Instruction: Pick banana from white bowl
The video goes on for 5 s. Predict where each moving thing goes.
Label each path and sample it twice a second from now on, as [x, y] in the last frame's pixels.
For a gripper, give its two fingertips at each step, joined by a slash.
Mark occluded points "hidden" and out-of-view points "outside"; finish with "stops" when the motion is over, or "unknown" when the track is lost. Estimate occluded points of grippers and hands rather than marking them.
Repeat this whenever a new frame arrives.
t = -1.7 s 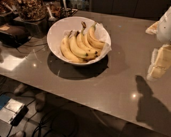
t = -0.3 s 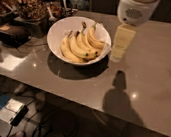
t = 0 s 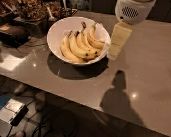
robot gripper: [111, 58]/[125, 20] [100, 52]/[115, 17] [93, 47]/[111, 15] [89, 45]/[110, 16] [85, 44]/[112, 20] [87, 40]/[108, 25] [91, 36]/[105, 28] [92, 37]/[103, 31] [92, 41]/[102, 35] [91, 44]/[101, 37] [91, 44]/[100, 38]

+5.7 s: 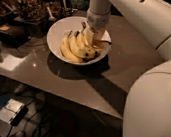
yellow banana: [95, 39] [95, 36] [97, 32] [100, 29] [102, 29] [109, 30] [122, 33] [129, 36] [126, 37] [121, 37] [115, 38]
robot gripper: [91, 45]/[98, 40] [91, 43]/[98, 37] [93, 40]/[100, 34] [95, 38]/[102, 31] [98, 38]/[105, 31] [104, 40]/[111, 32] [115, 43]/[122, 35] [122, 45]/[129, 37] [120, 47]/[127, 38] [115, 47]/[122, 39] [110, 47]/[117, 39]

